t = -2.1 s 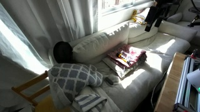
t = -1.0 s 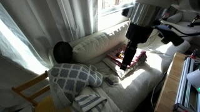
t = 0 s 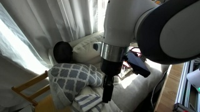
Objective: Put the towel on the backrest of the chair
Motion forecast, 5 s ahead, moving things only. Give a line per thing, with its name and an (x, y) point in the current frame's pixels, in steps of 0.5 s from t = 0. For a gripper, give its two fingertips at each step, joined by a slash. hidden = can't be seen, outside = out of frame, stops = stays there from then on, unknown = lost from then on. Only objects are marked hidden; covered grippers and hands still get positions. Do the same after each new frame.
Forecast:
grey and white striped towel: (89, 105) (89, 105) (89, 105) (89, 105) (89, 105) (89, 105) (89, 105) (89, 105) (87, 104) (88, 103) (88, 96)
gripper: (106, 84)/(105, 100) (101, 90)/(101, 105) (97, 98)/outside (94, 100)/outside (90, 96)/(87, 109) (88, 100)/outside (87, 103)/outside (84, 104)/(83, 107) (83, 97)/(81, 101) (83, 98)/(82, 98) (84, 79)/(84, 79)

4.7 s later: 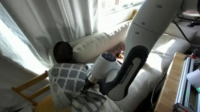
grey and white striped towel: (88, 101) (89, 92) (89, 87) (90, 70) (93, 54) (93, 50) (91, 43) (87, 39) (85, 40) (88, 40) (91, 42)
gripper: (83, 92)/(83, 92) (86, 72)/(86, 72) (87, 70)/(86, 70) (86, 48)/(86, 48) (87, 36)/(87, 36) (87, 36)/(87, 36) (87, 25)/(87, 25) (80, 20)/(79, 20) (84, 23)/(84, 23) (89, 22)/(89, 22) (91, 23)/(89, 26)

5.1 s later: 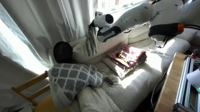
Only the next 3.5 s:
gripper: (91, 23)/(88, 26) (95, 22)/(90, 28) (96, 25)/(92, 32) (98, 25)/(94, 30) (102, 26)/(97, 30) (107, 25)/(102, 26) (108, 24)/(103, 25) (111, 24)/(107, 24)

